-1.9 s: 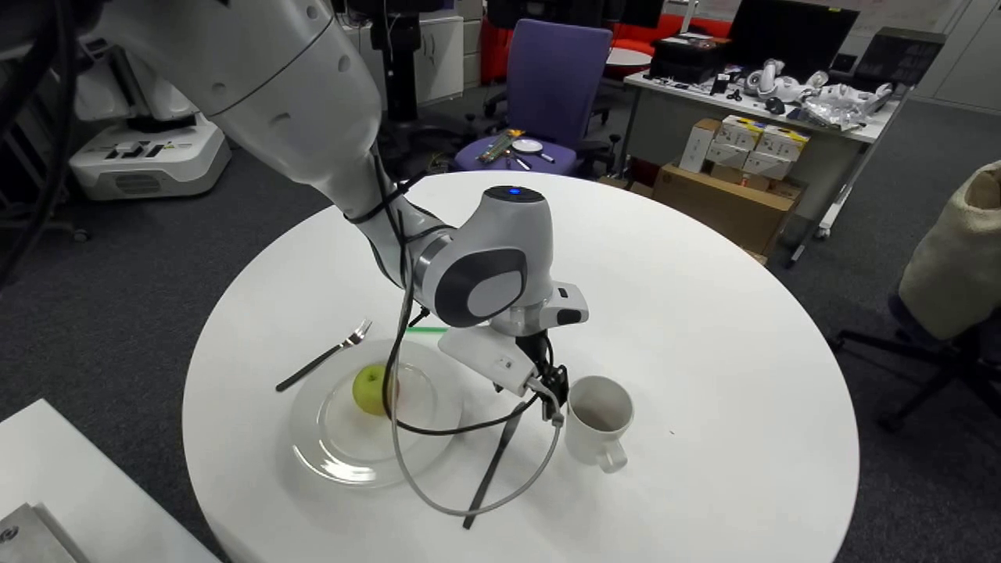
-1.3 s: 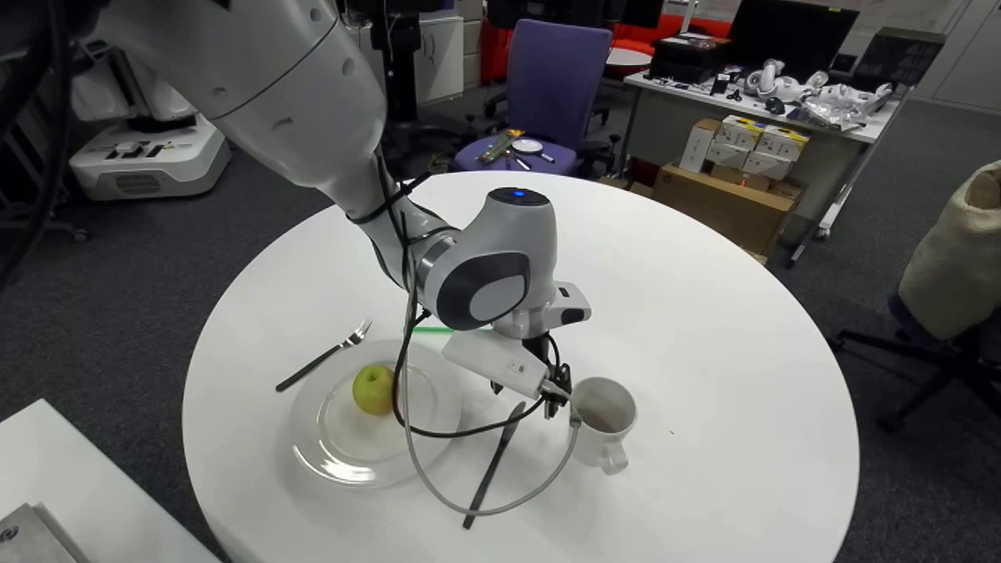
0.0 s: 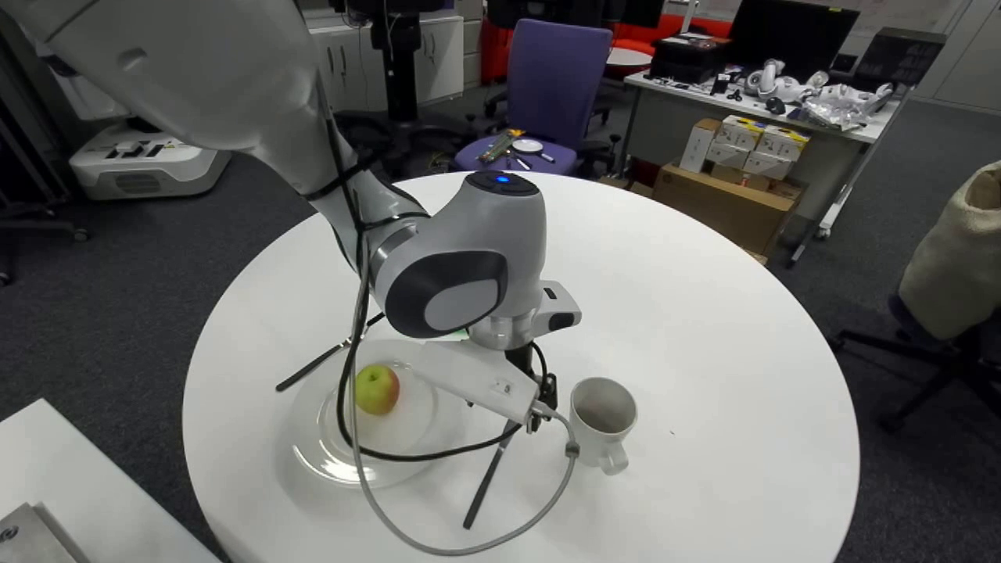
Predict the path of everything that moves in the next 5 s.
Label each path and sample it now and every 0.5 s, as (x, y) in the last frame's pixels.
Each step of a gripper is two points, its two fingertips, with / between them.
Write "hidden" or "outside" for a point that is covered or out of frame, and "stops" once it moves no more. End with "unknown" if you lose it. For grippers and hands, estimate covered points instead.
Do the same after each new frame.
gripper: (530, 428)/(475, 405) (537, 470)/(477, 442) (520, 466)/(463, 443) (534, 464)/(479, 442) (549, 470)/(492, 445) (554, 480)/(502, 455) (543, 479)/(508, 463) (526, 469)/(517, 465) (526, 472)/(526, 472) (525, 469)/(524, 469) (518, 460)/(517, 460)

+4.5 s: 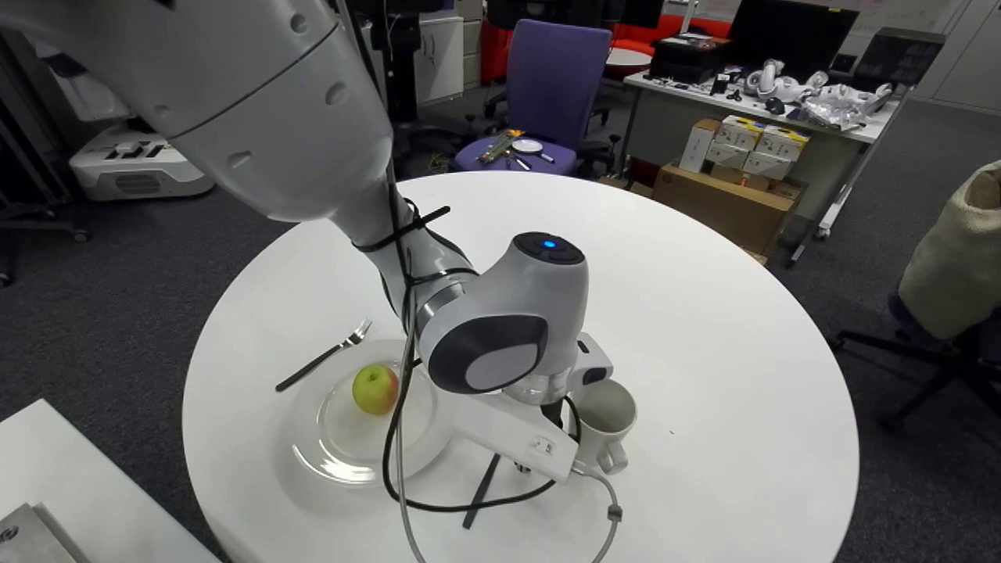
dark-handled table knife: (494, 463) (494, 463) (494, 463) (494, 463) (494, 463) (494, 463) (494, 463) (494, 463) (491, 462) (484, 459) (475, 455)
gripper: (524, 468)/(524, 468) (518, 460)/(517, 460) (518, 463)/(518, 463) (516, 469)/(516, 469) (514, 472)/(514, 471) (509, 473)/(508, 473) (506, 474)/(505, 474) (503, 473)/(503, 473) (500, 471)/(500, 471) (491, 466)/(490, 465) (482, 459)/(481, 459)

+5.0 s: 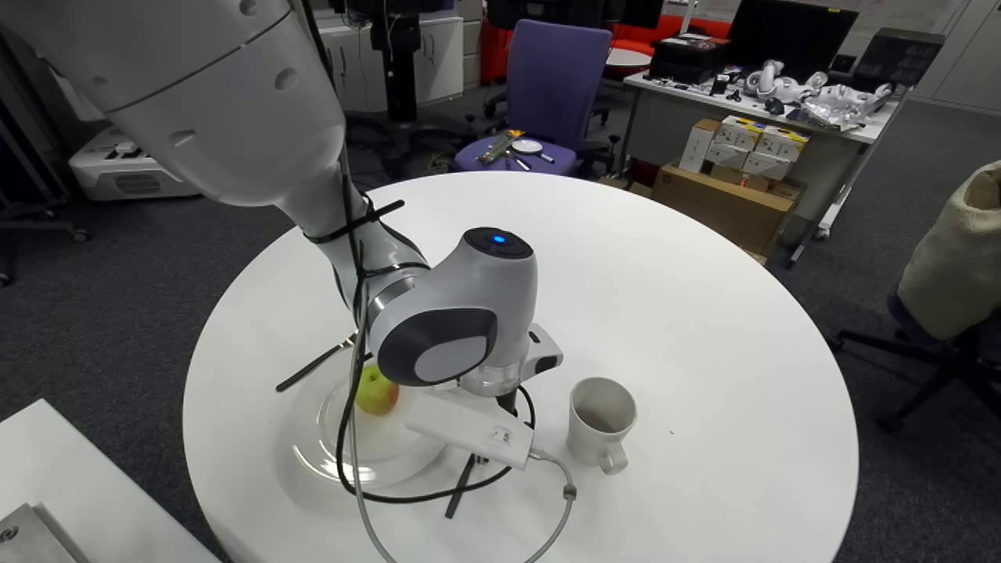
gripper: (482, 459)/(481, 459) (479, 457)/(479, 456) (479, 457)/(479, 457) (483, 465)/(483, 465) (487, 478)/(486, 478) (486, 485)/(486, 484) (486, 485)/(485, 485) (484, 484)/(483, 484) (482, 485)/(482, 485) (481, 490)/(480, 490) (474, 496)/(474, 496)

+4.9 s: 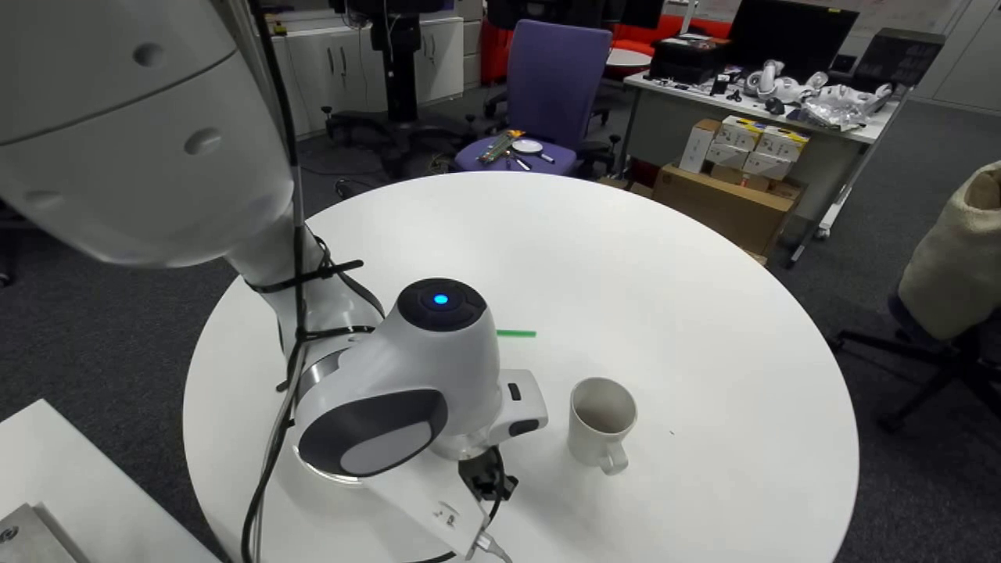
gripper: (475, 496)/(475, 496) (465, 500)/(465, 499) (460, 503)/(460, 502) (459, 503)/(459, 502) (459, 503)/(459, 503) (458, 503)/(458, 503) (455, 501)/(455, 501) (456, 504)/(456, 503) (469, 513)/(468, 512) (493, 466)/(493, 466) (513, 422)/(512, 421)

